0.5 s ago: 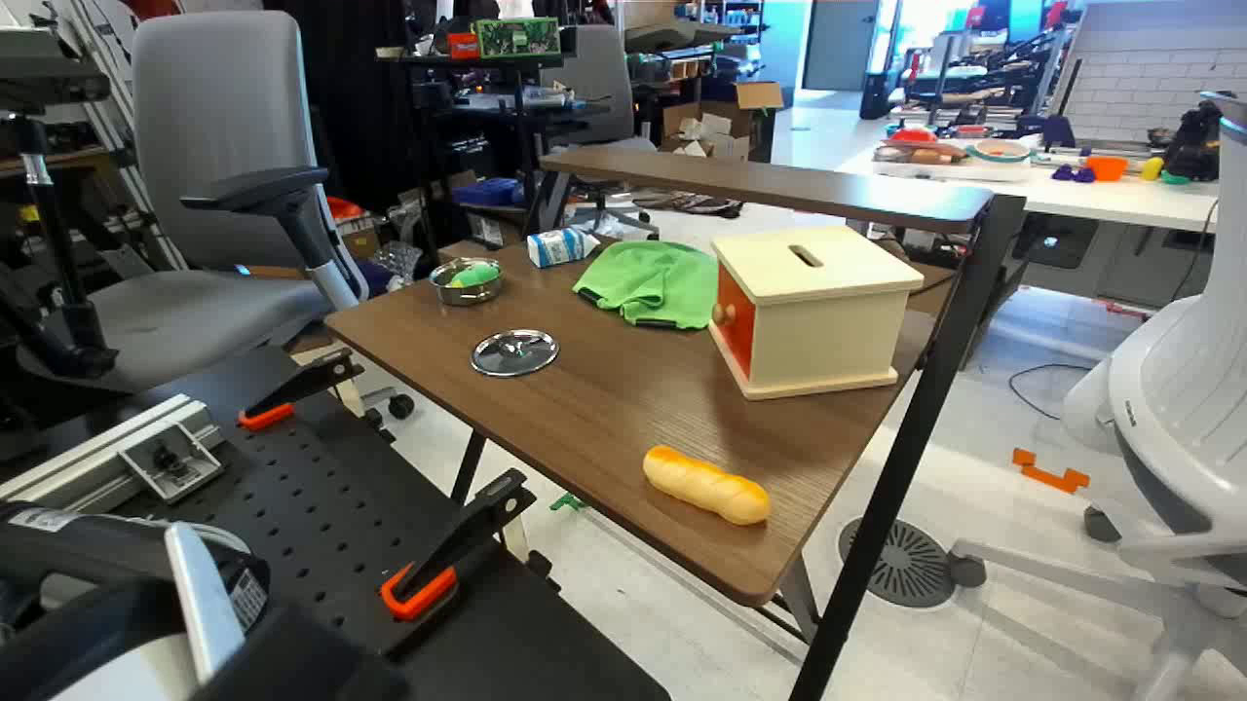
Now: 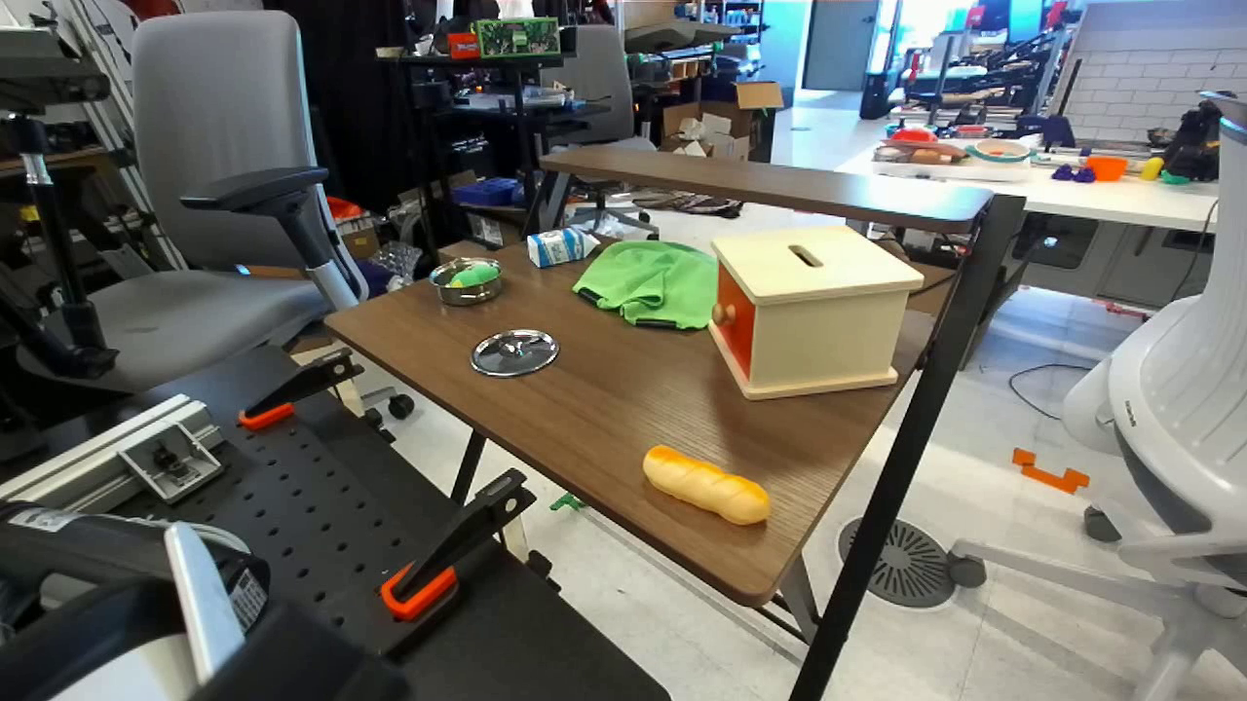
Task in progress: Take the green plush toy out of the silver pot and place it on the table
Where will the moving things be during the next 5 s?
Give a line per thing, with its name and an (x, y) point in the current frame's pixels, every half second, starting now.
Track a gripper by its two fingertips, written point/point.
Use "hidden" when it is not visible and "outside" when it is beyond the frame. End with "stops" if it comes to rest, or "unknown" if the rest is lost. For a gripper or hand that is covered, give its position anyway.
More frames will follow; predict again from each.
gripper: outside outside (531, 74)/(426, 63) (467, 100)/(375, 93) (424, 149)/(341, 150) (428, 205)/(356, 209) (454, 230)/(394, 229) (464, 238)/(411, 236) (477, 243)/(426, 241) (480, 259)/(431, 256) (474, 274)/(439, 271)

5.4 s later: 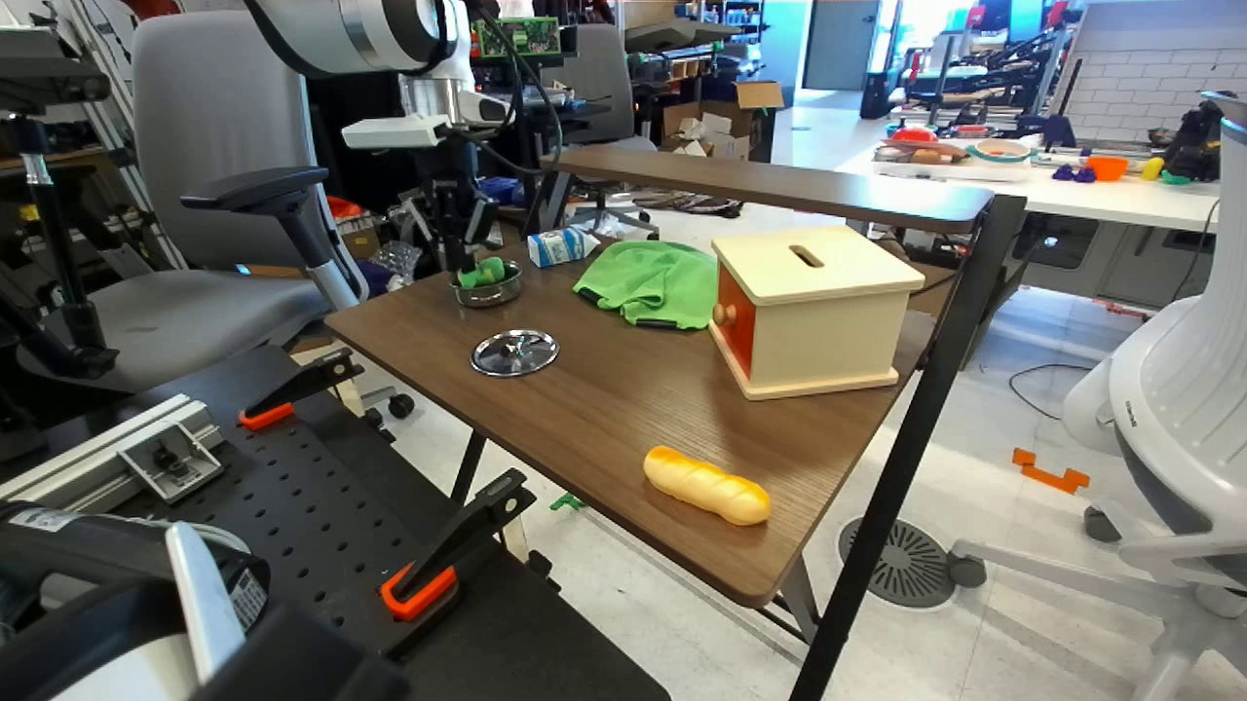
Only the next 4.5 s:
green plush toy: (481, 275) (477, 275) (472, 275) (479, 273) (484, 271) (500, 240) (516, 253) (517, 293) (508, 318) (507, 318)
gripper: (469, 270)/(456, 269) (467, 278)/(466, 278) (483, 279)/(458, 276) (471, 281)/(469, 281) (472, 277)/(471, 277) (487, 228)/(486, 228) (503, 247)/(502, 247) (501, 292)/(500, 292) (493, 320)/(492, 319) (518, 311)/(485, 308)

